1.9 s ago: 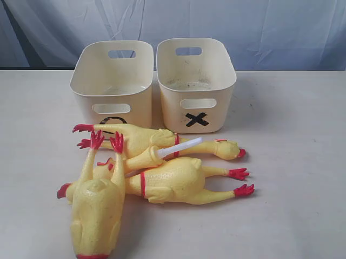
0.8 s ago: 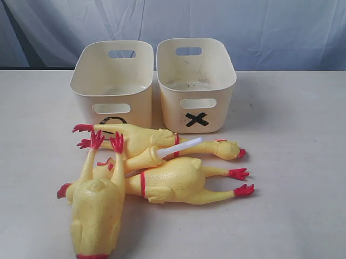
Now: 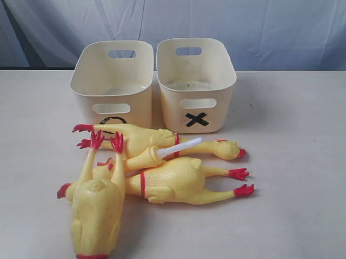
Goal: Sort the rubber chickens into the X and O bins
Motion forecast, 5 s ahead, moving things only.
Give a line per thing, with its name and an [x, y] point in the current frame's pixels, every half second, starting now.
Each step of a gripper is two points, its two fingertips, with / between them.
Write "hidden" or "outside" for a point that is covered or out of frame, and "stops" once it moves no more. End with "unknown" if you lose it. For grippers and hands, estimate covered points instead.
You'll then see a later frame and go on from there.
rubber chicken head with white tube: [142, 160] [142, 160] [142, 160] [142, 160] [142, 160] [142, 160] [142, 160] [142, 161] [150, 152] [159, 129] [157, 89]
robot's right gripper: outside outside [277, 135]/[277, 135] [201, 127]/[203, 118] [179, 150]/[187, 124] [180, 150]/[184, 134] [182, 156]/[184, 142] [185, 159]/[186, 151] [191, 146]/[191, 138] [203, 119]/[204, 109] [205, 84]/[207, 74]

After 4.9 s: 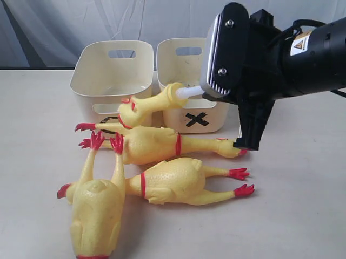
rubber chicken head with white tube: [158, 103] [153, 36] [188, 45] [205, 81] [208, 89] hidden hidden hidden hidden hidden hidden
robot's right gripper: [206, 97]/[207, 87] [204, 41]/[209, 31] [226, 47]/[231, 39] [220, 55]/[240, 33] [200, 59]/[219, 34] [143, 132]/[162, 109] [126, 160]/[144, 133] [123, 163]/[142, 136] [131, 166]/[148, 138] [184, 150]/[199, 120] [196, 136]/[213, 106]

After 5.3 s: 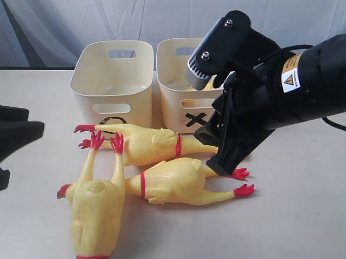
headless rubber chicken body: [98, 202] [98, 202] [98, 202] [98, 204] [98, 206] [97, 204] [93, 176] [98, 116] [119, 80] [149, 52] [167, 34]
robot's left gripper: [27, 115]/[43, 130] [85, 162]/[93, 194] [94, 165]/[106, 200] [98, 178]/[110, 208] [99, 183]/[108, 209] [99, 184]/[107, 210] [92, 153]/[102, 182] [88, 90]/[103, 117] [116, 64]/[129, 85] [157, 35]/[169, 54] [167, 1]/[177, 13]
robot's right gripper: [197, 138]/[214, 108] [197, 138]/[214, 108] [197, 138]/[215, 109] [197, 138]/[215, 109] [198, 139]/[215, 109] [198, 139]/[215, 109] [204, 136]/[224, 110] [275, 89]/[279, 86] [340, 54]/[340, 54] outside outside

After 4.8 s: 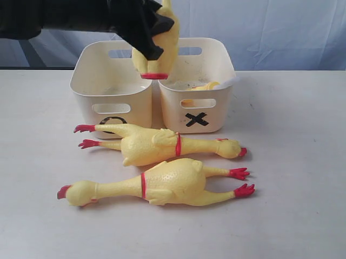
headless rubber chicken body: [156, 33] [182, 34] [183, 49] [179, 82] stops
robot's left gripper: [161, 8]/[172, 23] [188, 14]/[194, 22] [192, 30]/[197, 37] [188, 16]/[202, 35] [170, 55]/[177, 76] [155, 77]/[158, 98] [158, 118]/[157, 142] [164, 123]/[164, 146] [166, 125]/[165, 147] [168, 121]/[169, 145] [168, 137]/[169, 160]

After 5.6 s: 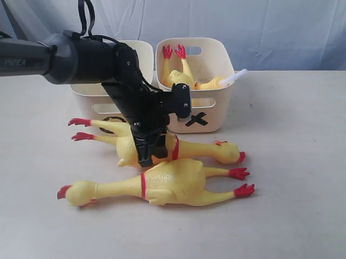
whole yellow rubber chicken: [155, 146] [151, 119] [139, 82] [99, 50] [58, 18] [57, 3] [72, 2] [84, 5] [98, 10] [110, 23] [115, 43]
robot's left gripper: [166, 141]/[165, 156] [164, 113]/[165, 128] [155, 75]/[159, 92] [103, 23]/[113, 37] outside outside outside outside outside [111, 6]/[118, 2] [118, 30]/[126, 28]

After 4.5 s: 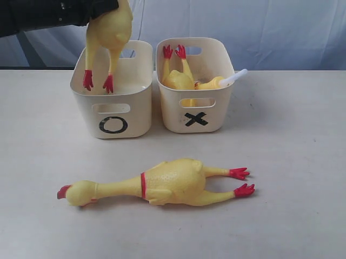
whole yellow rubber chicken: [110, 23] [115, 43] [121, 56] [124, 61] [128, 66] [130, 69] stops
robot's left gripper: [111, 6]/[118, 2] [118, 30]/[126, 28] [124, 50]/[131, 48] [135, 53]/[145, 48] [129, 45]/[143, 40] [126, 50]/[137, 50] [116, 49]/[124, 56] [99, 71]/[104, 77] [88, 93]/[88, 94] [74, 104]/[74, 104] [107, 150]/[107, 151]

